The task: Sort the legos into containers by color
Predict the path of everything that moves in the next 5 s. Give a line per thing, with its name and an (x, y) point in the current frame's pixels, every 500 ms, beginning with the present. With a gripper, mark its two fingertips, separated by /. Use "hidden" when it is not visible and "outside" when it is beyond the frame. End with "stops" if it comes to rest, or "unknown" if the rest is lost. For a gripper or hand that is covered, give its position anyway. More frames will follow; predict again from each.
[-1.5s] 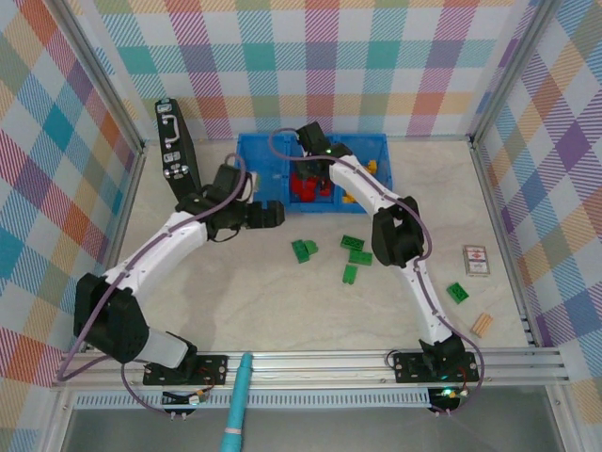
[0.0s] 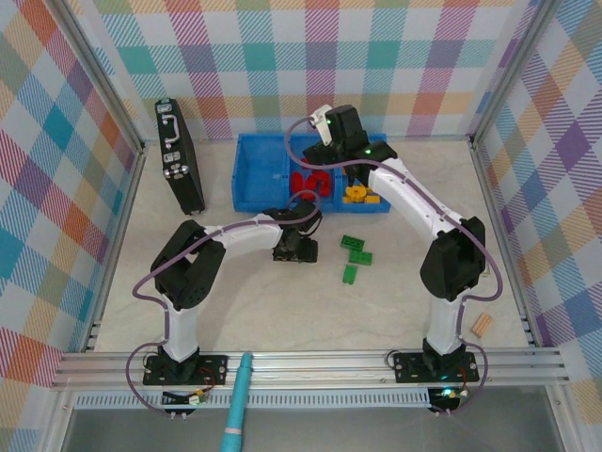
robot's left gripper: (288, 256)/(309, 257) (290, 255)/(301, 255) (272, 235)/(281, 237) (244, 183)/(253, 184) (254, 185)/(264, 185) (252, 179)/(272, 180) (274, 193)/(297, 199) (296, 237)/(318, 238) (302, 246)/(319, 246) (305, 247)/(315, 247) (283, 215)/(292, 216)
robot's right gripper: (315, 151)/(344, 132) (315, 153)/(344, 133) (318, 155)/(347, 135) (352, 198)/(385, 189) (352, 236)/(384, 238) (358, 253)/(389, 250) (367, 251)/(398, 239) (363, 249)/(393, 234) stops

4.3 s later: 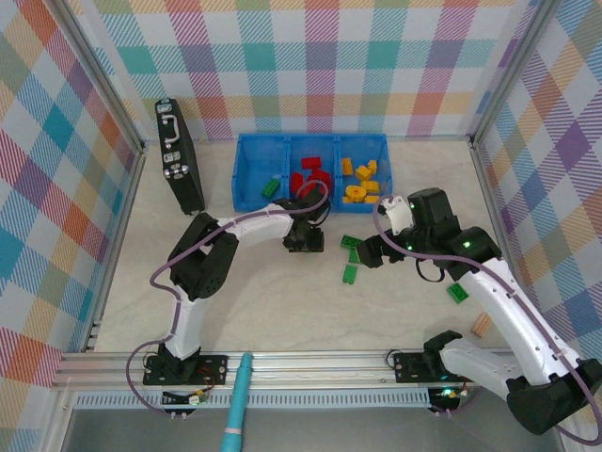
robot's left gripper: (303, 248)/(317, 248) (295, 244)/(304, 245) (264, 177)/(273, 178) (256, 177)/(265, 178) (255, 178)/(274, 181) (297, 202)/(317, 212) (332, 257)/(352, 265) (336, 272)/(356, 278) (338, 275)/(354, 279) (336, 274)/(345, 277) (292, 229)/(302, 231)
robot's right gripper: (361, 248)/(390, 233) (361, 249)/(390, 235) (361, 248)/(391, 233) (362, 248)/(392, 233) (363, 247)/(393, 232) (371, 223)/(405, 209) (371, 214)/(405, 200) (377, 210)/(413, 197) (378, 212)/(414, 200) (376, 214)/(411, 202) (370, 215)/(403, 203)

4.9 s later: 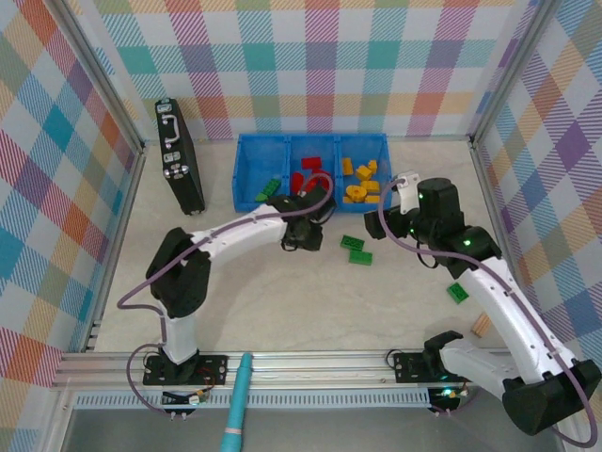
long green lego brick: (352, 243) (352, 243) (352, 243) (352, 243) (352, 243) (352, 243) (352, 243) (352, 243) (351, 243) (348, 246) (339, 250)
robot's left gripper: (301, 240)/(311, 242) (258, 199)/(268, 200) (259, 191)/(268, 192) (259, 188)/(271, 189) (254, 172)/(273, 180) (308, 206)/(314, 227) (334, 224)/(333, 247) (348, 225)/(345, 248) (353, 230)/(349, 250) (347, 242)/(345, 252) (319, 238)/(320, 247)
robot's right gripper: (371, 214)/(405, 202) (366, 216)/(400, 207) (364, 213)/(398, 205) (361, 214)/(394, 207) (360, 214)/(392, 207) (362, 209)/(395, 200) (365, 209)/(399, 199) (369, 206)/(403, 196) (372, 208)/(406, 199) stops

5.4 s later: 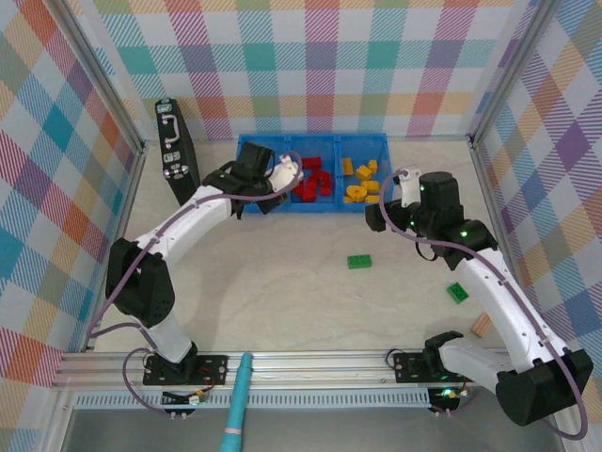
long green lego brick: (359, 261) (359, 261) (359, 261) (359, 261) (359, 261) (359, 261) (359, 261) (359, 261) (348, 248) hidden hidden
robot's left gripper: (276, 186)/(281, 194) (258, 163)/(265, 169) (251, 165)/(263, 173) (254, 152)/(270, 169) (330, 210)/(333, 235) (360, 239)/(362, 262) (360, 248)/(364, 269) (361, 252)/(364, 268) (353, 250)/(356, 259) (298, 180)/(306, 184) (260, 145)/(269, 146)
robot's right gripper: (371, 208)/(405, 199) (371, 208)/(405, 202) (372, 209)/(406, 205) (368, 211)/(401, 207) (376, 205)/(411, 200) (389, 204)/(426, 198) (392, 204)/(431, 198) (395, 206)/(433, 199) (391, 207)/(429, 200) (378, 199)/(414, 193) (374, 191)/(408, 185)

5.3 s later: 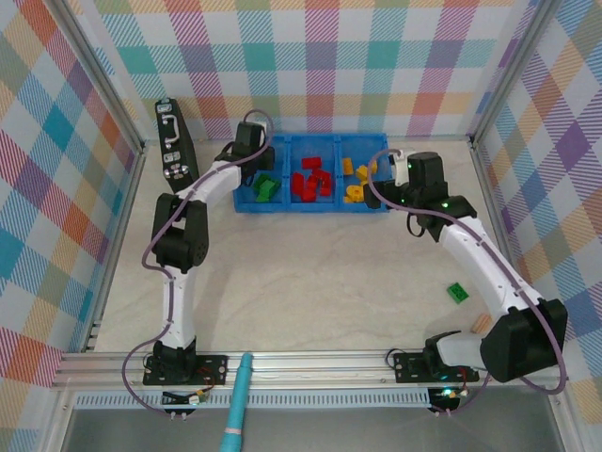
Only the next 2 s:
robot's left gripper: (260, 154)/(268, 154) (256, 156)/(271, 156) (239, 144)/(263, 148) (176, 207)/(205, 203) (185, 242)/(215, 236)
robot's right gripper: (371, 188)/(405, 183) (369, 187)/(402, 181) (381, 193)/(415, 190) (398, 219)/(431, 221) (400, 225)/(432, 227)

